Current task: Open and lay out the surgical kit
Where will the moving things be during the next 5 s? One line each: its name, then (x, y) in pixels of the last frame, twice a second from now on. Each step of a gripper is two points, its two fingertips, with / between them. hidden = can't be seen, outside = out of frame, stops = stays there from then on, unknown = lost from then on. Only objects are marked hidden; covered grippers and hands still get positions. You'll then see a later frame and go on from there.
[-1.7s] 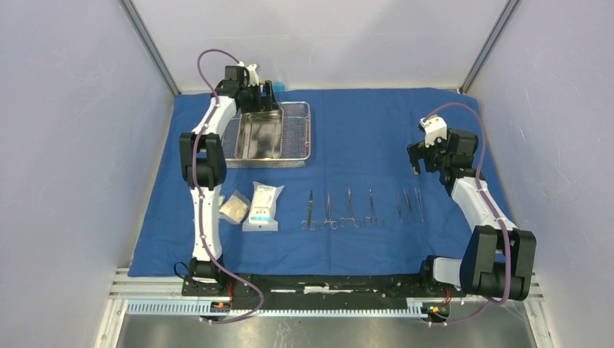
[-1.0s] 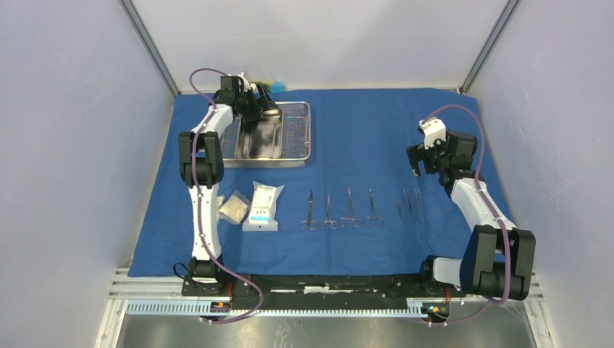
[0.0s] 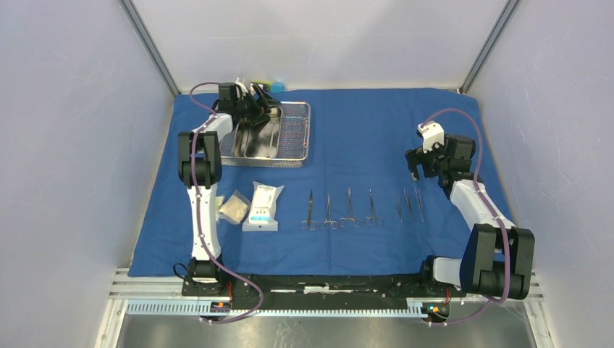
robot's left gripper: (270, 116)/(280, 104) (271, 114)/(281, 101) (271, 114)/(282, 100) (266, 118)/(278, 103) (265, 114)/(281, 107) (266, 101)/(281, 107) (268, 113)/(282, 119) (269, 115)/(284, 119) (268, 114)/(282, 117) (260, 107)/(274, 118) (256, 93)/(269, 111)
robot's right gripper: (410, 167)/(434, 156) (409, 168)/(433, 157) (408, 169)/(432, 158) (408, 170)/(431, 160) (407, 172)/(430, 161) (407, 172)/(430, 161) (406, 175)/(429, 164) stops

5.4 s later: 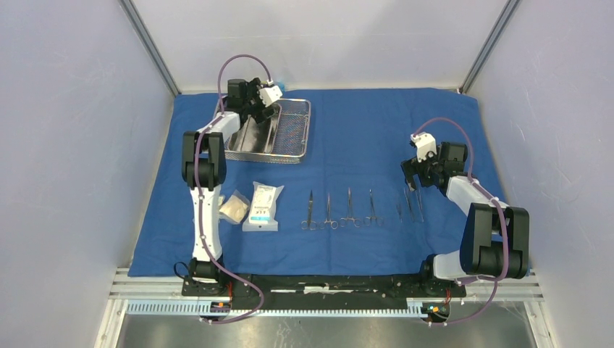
robot's left gripper: (257, 92)/(268, 111) (258, 92)/(267, 111) (258, 90)/(266, 110) (260, 94)/(265, 108) (261, 95)/(264, 103) (262, 95)/(264, 101) (262, 95)/(264, 99) (263, 95)/(264, 97) (263, 95)/(267, 107) (263, 96)/(266, 111) (263, 96)/(266, 114)

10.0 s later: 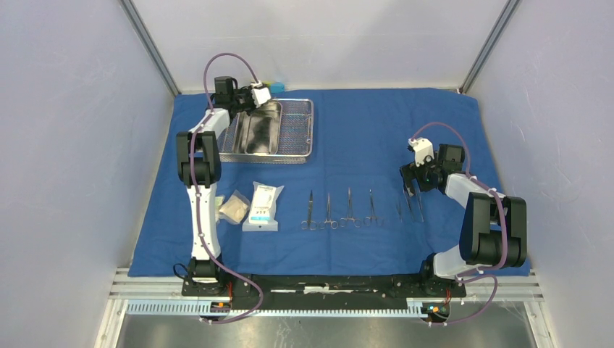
robot's left gripper: (267, 99)/(269, 103) (267, 100)/(269, 104) (268, 100)/(269, 104) (268, 102)/(269, 106) (268, 103)/(268, 107) (268, 104)/(268, 107) (268, 105)/(268, 109) (268, 105)/(268, 109) (268, 105)/(268, 108) (268, 118)/(268, 118) (268, 116)/(268, 116)

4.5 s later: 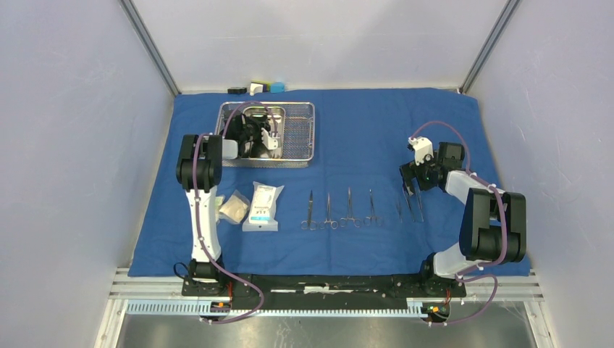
slim metal tweezers: hidden hidden hidden (253, 142) (253, 141) (254, 134) (263, 119) (291, 130) (311, 157) (317, 169) (319, 171)
robot's left gripper: (268, 118)/(268, 118) (268, 115)/(268, 115) (268, 120)/(268, 120) (269, 125)/(269, 125) (269, 124)/(269, 124) (268, 116)/(268, 116) (269, 112)/(269, 112) (292, 127)/(292, 127) (313, 160)/(313, 160) (321, 169)/(321, 169) (322, 171)/(322, 171)
robot's right gripper: (404, 187)/(425, 176) (404, 187)/(425, 176) (404, 187)/(424, 176) (403, 185)/(424, 174) (402, 185)/(423, 174) (399, 181)/(419, 170) (379, 158)/(396, 140) (351, 153)/(363, 130) (336, 168)/(340, 144) (332, 173)/(333, 160) (329, 174)/(329, 168)

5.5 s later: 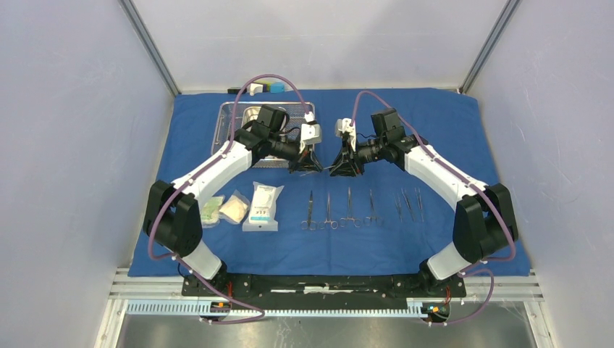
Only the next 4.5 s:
slim metal tweezers: (319, 171) (319, 171) (324, 163) (326, 138) (327, 125) (328, 124) (328, 123) (328, 124) stops
robot's left gripper: (323, 170)/(323, 170) (323, 171)/(323, 171) (320, 157)/(322, 171) (295, 112)/(303, 120) (310, 119)/(315, 123) (319, 119)/(321, 121) (321, 117)/(322, 120) (326, 116)/(326, 118) (326, 118)/(326, 118) (330, 123)/(330, 123)
robot's right gripper: (329, 174)/(329, 170) (329, 172)/(329, 172) (330, 167)/(330, 167) (337, 141)/(337, 141) (337, 131)/(337, 131) (337, 130)/(337, 130) (338, 130)/(338, 130) (337, 133)/(337, 133) stops

